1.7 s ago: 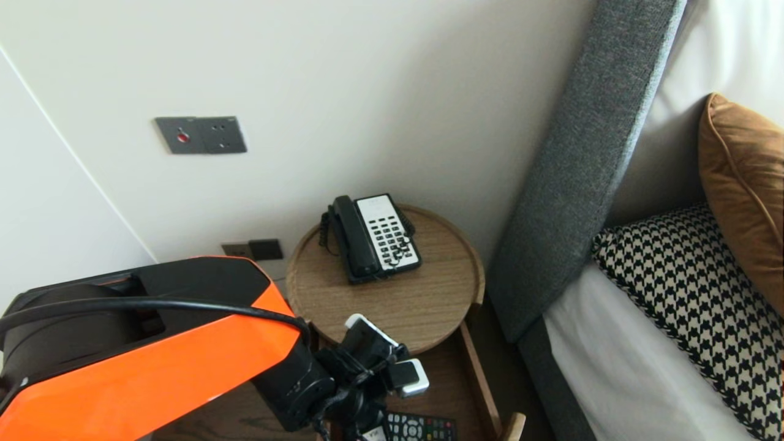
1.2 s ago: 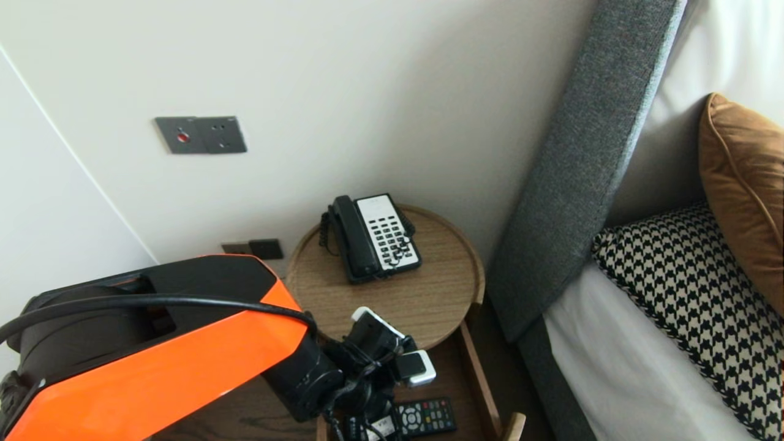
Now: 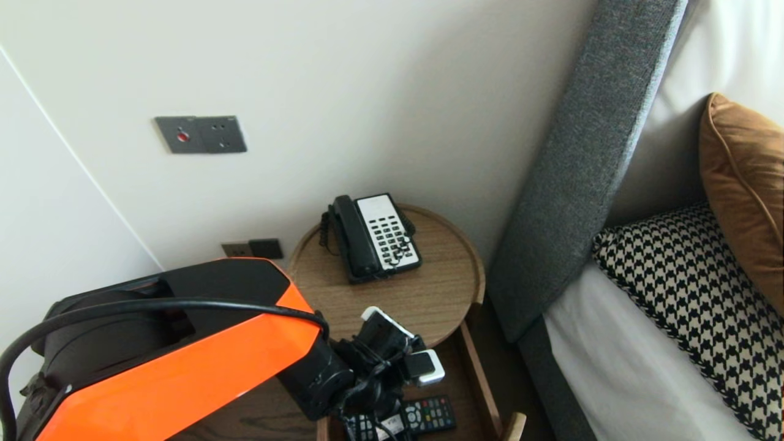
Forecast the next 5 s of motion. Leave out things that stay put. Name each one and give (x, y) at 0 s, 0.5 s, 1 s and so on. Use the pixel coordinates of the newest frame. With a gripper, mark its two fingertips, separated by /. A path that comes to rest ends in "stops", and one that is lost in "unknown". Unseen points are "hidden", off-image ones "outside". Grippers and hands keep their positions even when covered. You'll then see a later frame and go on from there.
black remote control: (399, 420) (399, 420) (399, 420) (399, 422) (399, 422) (399, 422) (396, 423) (394, 421) (397, 412) (400, 405) (403, 400)
robot's left gripper: (398, 374)/(419, 435) (402, 375)/(424, 437) (407, 376)/(428, 439) (410, 378)/outside (414, 392)/(428, 434) (415, 399)/(425, 429) (413, 401)/(422, 432) (413, 398)/(423, 429) (414, 390)/(425, 422) (419, 375)/(430, 406) (421, 371)/(433, 405)

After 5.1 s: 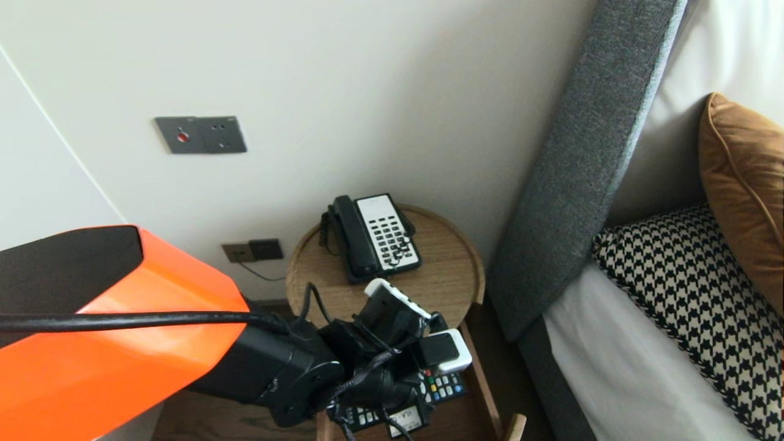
black remote control: (403, 399) (396, 374) (374, 334) (371, 315) (375, 314) (378, 319) stops
robot's left gripper: (421, 371)/(433, 405) (417, 349)/(429, 382) (394, 311)/(406, 340) (387, 295)/(398, 320) (391, 294)/(401, 319) (394, 300)/(404, 324) (397, 305)/(407, 329) (398, 305)/(408, 330) (397, 300)/(411, 333) (399, 282)/(420, 325) (387, 292)/(408, 336)

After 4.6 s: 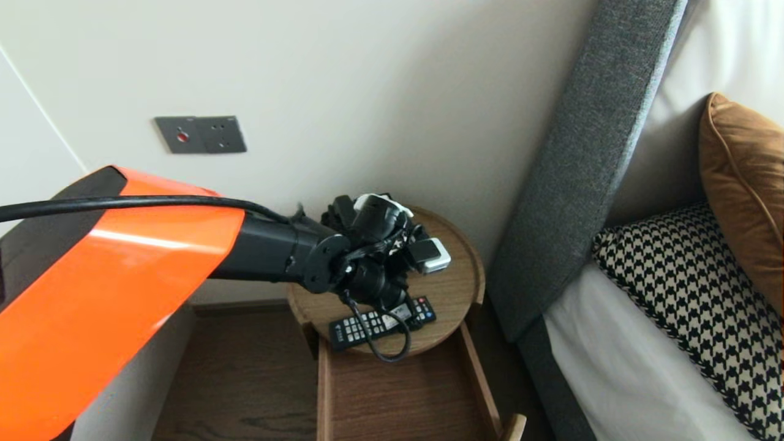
robot's left gripper: (399, 279)/(422, 325) (383, 301)/(400, 339) (386, 373)/(387, 375) outside outside outside outside outside outside outside outside

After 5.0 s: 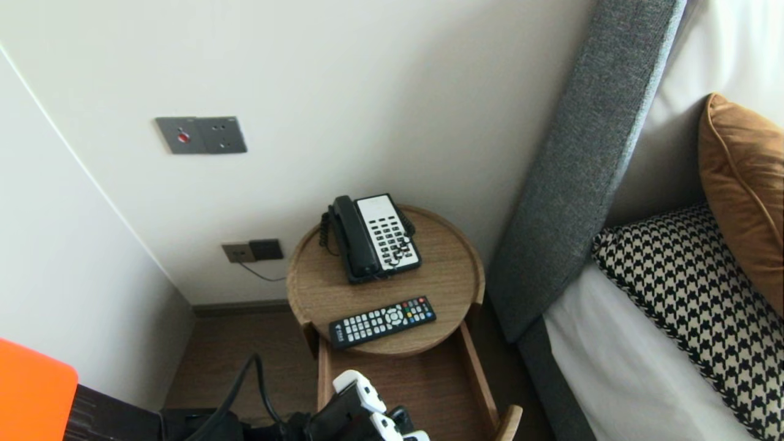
curved wooden drawer: (408, 408) (408, 408) (407, 401) (402, 374) (397, 353) (394, 334) (392, 330) (390, 318) stops
robot's left gripper: outside outside outside outside (377, 423)/(378, 424) (378, 400)/(378, 401) (378, 390)/(378, 391) (379, 376)/(380, 377) (381, 367)/(382, 367) (376, 369)/(376, 370) (330, 358)/(331, 359)

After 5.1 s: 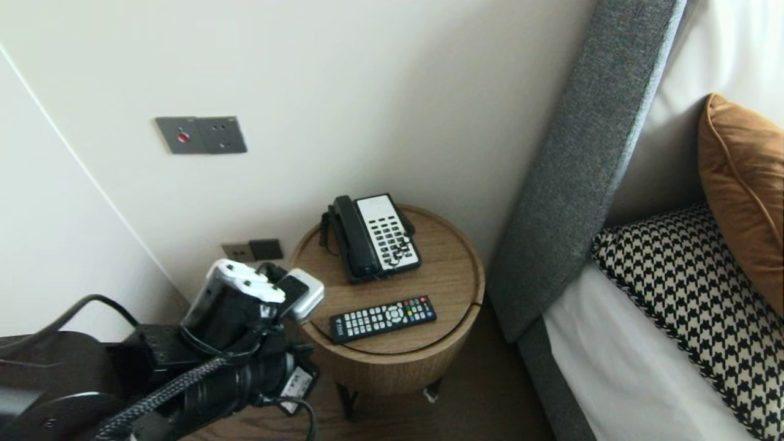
robot's left gripper: (310, 348)/(311, 349) (197, 314)/(199, 314) (95, 341)/(97, 341) (36, 424)/(38, 424) outside outside outside outside outside outside outside

